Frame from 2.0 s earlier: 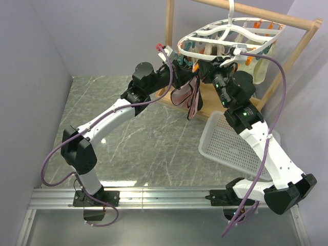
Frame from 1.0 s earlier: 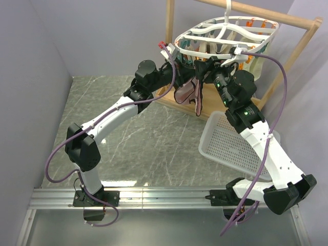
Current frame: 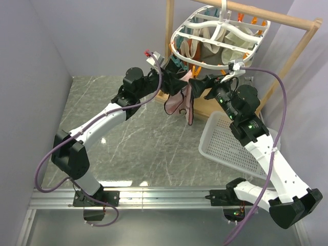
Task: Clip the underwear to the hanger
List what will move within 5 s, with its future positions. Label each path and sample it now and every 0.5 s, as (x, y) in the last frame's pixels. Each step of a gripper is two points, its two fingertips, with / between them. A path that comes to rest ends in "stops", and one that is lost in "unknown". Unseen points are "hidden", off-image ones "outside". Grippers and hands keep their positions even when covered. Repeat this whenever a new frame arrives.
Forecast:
pink underwear with dark trim: (180, 97) (189, 96) (190, 95) (188, 94) (185, 92) (182, 91) (181, 89) (179, 89) (180, 89) stops
robot's left gripper: (178, 76)/(187, 82) (173, 80)/(182, 88) (173, 94)/(179, 105) (176, 98)/(180, 111) (198, 105)/(204, 118) (220, 80)/(230, 89) (220, 70)/(231, 78) (225, 70)/(229, 74) (225, 74)/(227, 76) stops
robot's right gripper: (190, 79)/(206, 76) (188, 83)/(203, 78) (191, 96)/(206, 90) (196, 99)/(211, 94) (219, 106)/(231, 106) (236, 77)/(249, 80) (235, 75)/(250, 75) (230, 74)/(244, 72) (223, 73)/(236, 69) (218, 75)/(231, 69) (216, 74)/(224, 70)

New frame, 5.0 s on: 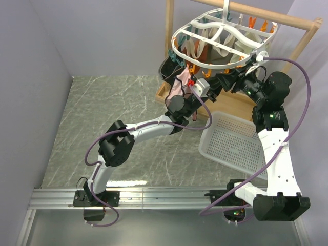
pink underwear with dark trim: (181, 91) (180, 90) (181, 90) (182, 90) (182, 90) (182, 90) (183, 90) (183, 91) (185, 93) (191, 100) (195, 99)
robot's left gripper: (226, 75)/(228, 77) (214, 89)/(220, 99) (195, 96)/(194, 112) (198, 107)/(189, 120) (199, 104)/(189, 115) (196, 102)/(194, 105) (197, 102)/(191, 108) (196, 104)/(196, 104) (199, 107)/(199, 107) (202, 101)/(202, 101) (203, 96)/(203, 96)

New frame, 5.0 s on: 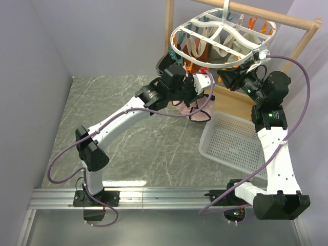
pink underwear with dark trim: (196, 98) (198, 95) (198, 95) (198, 94) (199, 94) (200, 94) (199, 92) (200, 92) (202, 90) (201, 90) (199, 92)
robot's left gripper: (203, 96)/(203, 96) (205, 83)/(205, 83) (206, 82)/(206, 82) (207, 86)/(207, 86) (208, 84)/(208, 84) (209, 82)/(209, 82) (210, 78)/(210, 78) (210, 76)/(210, 76) (210, 76)/(210, 76) (210, 76)/(210, 76) (208, 75)/(211, 80)
robot's right gripper: (219, 70)/(221, 69) (218, 72)/(220, 70) (218, 71)/(220, 70) (217, 71)/(220, 70) (216, 72)/(219, 72) (216, 73)/(219, 72) (216, 73)/(219, 72) (214, 73)/(219, 72) (213, 73)/(219, 71) (211, 74)/(221, 71) (211, 75)/(222, 72)

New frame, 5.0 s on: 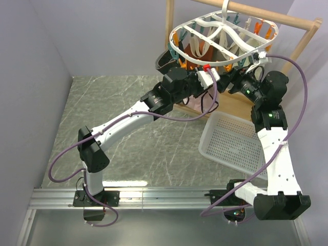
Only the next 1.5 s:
pink underwear with dark trim: (199, 92) (195, 90) (193, 89) (191, 88)
robot's left gripper: (208, 76)/(211, 82) (193, 79)/(203, 97) (160, 91)/(174, 106) (116, 101)/(133, 104)
robot's right gripper: (210, 76)/(222, 73) (210, 85)/(222, 80) (208, 107)/(220, 100) (210, 123)/(224, 118)

